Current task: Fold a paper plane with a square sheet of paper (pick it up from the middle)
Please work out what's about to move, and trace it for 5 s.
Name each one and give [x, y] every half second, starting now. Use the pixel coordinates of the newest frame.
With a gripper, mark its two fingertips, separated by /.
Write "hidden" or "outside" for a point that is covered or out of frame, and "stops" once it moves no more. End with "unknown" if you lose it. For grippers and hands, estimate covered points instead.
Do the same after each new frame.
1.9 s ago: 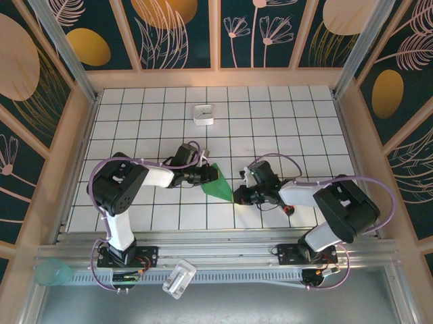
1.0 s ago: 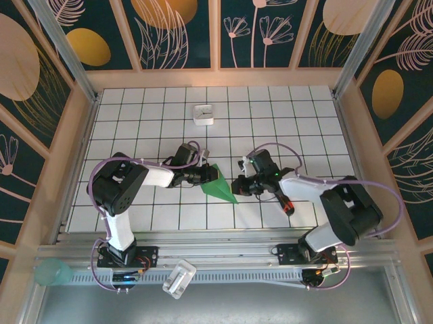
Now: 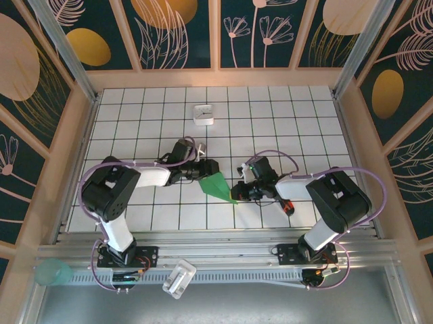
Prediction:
robot's left gripper: [213, 172]/[220, 169] [222, 187]/[222, 187] [226, 189]/[226, 189] [226, 190]/[226, 190] [225, 190]/[225, 189] [221, 186]/[221, 186] [215, 181]/[215, 181] [209, 177]/[210, 176] [199, 167]/[199, 167] [188, 165]/[192, 163] [196, 173]/[203, 170]
robot's right gripper: [231, 197]/[231, 197] [231, 197]/[231, 197] [231, 197]/[231, 197] [231, 197]/[231, 197] [231, 197]/[231, 197] [232, 197]/[232, 197] [232, 198]/[232, 198] [232, 198]/[232, 198] [232, 198]/[232, 198] [233, 195]/[235, 195] [225, 179]/[232, 180]

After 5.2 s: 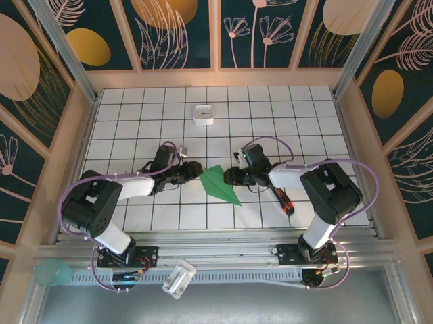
green folded paper: [219, 184] [217, 184] [215, 184] [214, 185] [210, 187] [207, 189] [214, 185] [229, 177] [254, 169] [234, 174] [226, 176]
robot's left gripper: [197, 173]/[203, 170] [197, 174]/[203, 171] [197, 176]/[203, 173] [197, 177]/[203, 174] [197, 177]/[203, 174] [197, 177]/[203, 174] [197, 177]/[203, 174] [195, 160]/[202, 157] [179, 151]/[187, 147] [165, 151]/[173, 146] [194, 168]/[200, 164]
robot's right gripper: [224, 179]/[231, 179] [223, 179]/[227, 180] [220, 179]/[225, 179] [217, 179]/[221, 179] [215, 180]/[218, 179] [213, 182]/[217, 182] [215, 183]/[215, 183] [241, 168]/[241, 168] [255, 155]/[255, 155] [220, 173]/[222, 171] [231, 158]/[239, 158]

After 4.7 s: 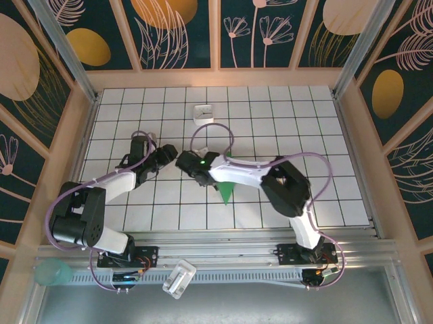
robot's left gripper: [167, 156]/[175, 151] [210, 171]/[214, 168] [220, 168]/[222, 168] [222, 166]/[225, 166] [213, 158]/[220, 159] [209, 172]/[216, 174] [215, 174]/[221, 174] [218, 179]/[226, 184] [217, 177]/[227, 186] [219, 176]/[226, 182] [221, 178]/[225, 181]
robot's right gripper: [211, 174]/[216, 172] [242, 162]/[249, 164] [242, 168]/[250, 172] [237, 173]/[244, 176] [237, 174]/[244, 177] [235, 176]/[240, 179] [234, 177]/[236, 178] [232, 175]/[232, 175] [229, 175]/[229, 175] stops

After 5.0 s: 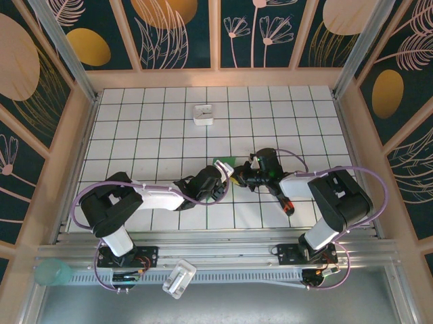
robot's left gripper: [221, 178]/[225, 181] [222, 179]/[224, 180] [221, 183]/[222, 183] [219, 181]/[220, 181] [220, 182]/[221, 182] [218, 185]/[220, 186] [211, 184]/[221, 192] [214, 177]/[223, 186] [217, 181]/[221, 185] [219, 185]/[221, 186] [224, 184]/[224, 184]
robot's right gripper: [229, 176]/[229, 177] [232, 171]/[234, 174] [239, 167]/[243, 170] [236, 169]/[242, 171] [229, 169]/[235, 173] [229, 169]/[230, 169] [229, 170]/[229, 170] [229, 170]/[229, 170] [229, 171]/[229, 171] [229, 171]/[229, 171] [229, 167]/[234, 170]

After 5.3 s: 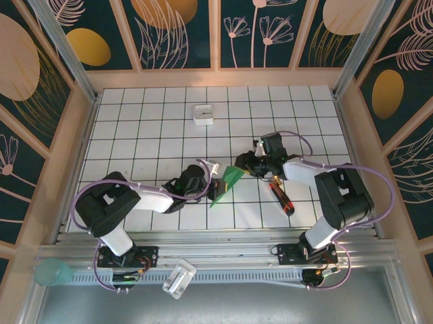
robot's left gripper: [226, 184]/[226, 185] [227, 188]/[227, 188] [227, 188]/[227, 188] [229, 186]/[229, 186] [229, 185]/[229, 185] [224, 182]/[224, 182] [225, 186]/[225, 186] [223, 185]/[226, 186] [217, 175]/[225, 184] [218, 183]/[226, 197] [222, 180]/[229, 195]
robot's right gripper: [235, 165]/[240, 168] [240, 164]/[247, 168] [239, 167]/[246, 170] [237, 170]/[244, 172] [237, 170]/[245, 173] [236, 165]/[243, 171] [233, 166]/[240, 172] [236, 171]/[238, 173] [238, 172]/[238, 172] stops

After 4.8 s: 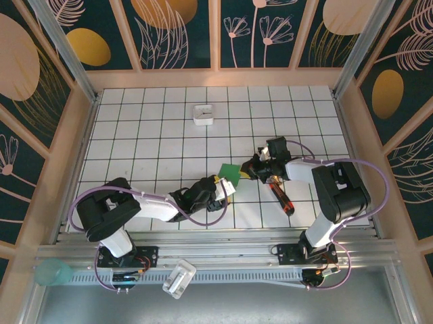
robot's left gripper: [220, 181]/[228, 196] [223, 181]/[229, 191] [225, 183]/[228, 188] [228, 184]/[229, 185] [229, 184]/[229, 184] [226, 181]/[227, 181] [221, 183]/[221, 183] [219, 185]/[219, 185] [216, 185]/[217, 185] [216, 184]/[216, 184] [219, 181]/[219, 181]
robot's right gripper: [240, 172]/[240, 172] [239, 171]/[239, 171] [239, 171]/[239, 171] [239, 171]/[239, 171] [242, 166]/[245, 170] [245, 163]/[250, 168] [244, 164]/[248, 168] [235, 165]/[240, 168] [228, 166]/[232, 168] [225, 165]/[229, 167] [228, 160]/[232, 162]

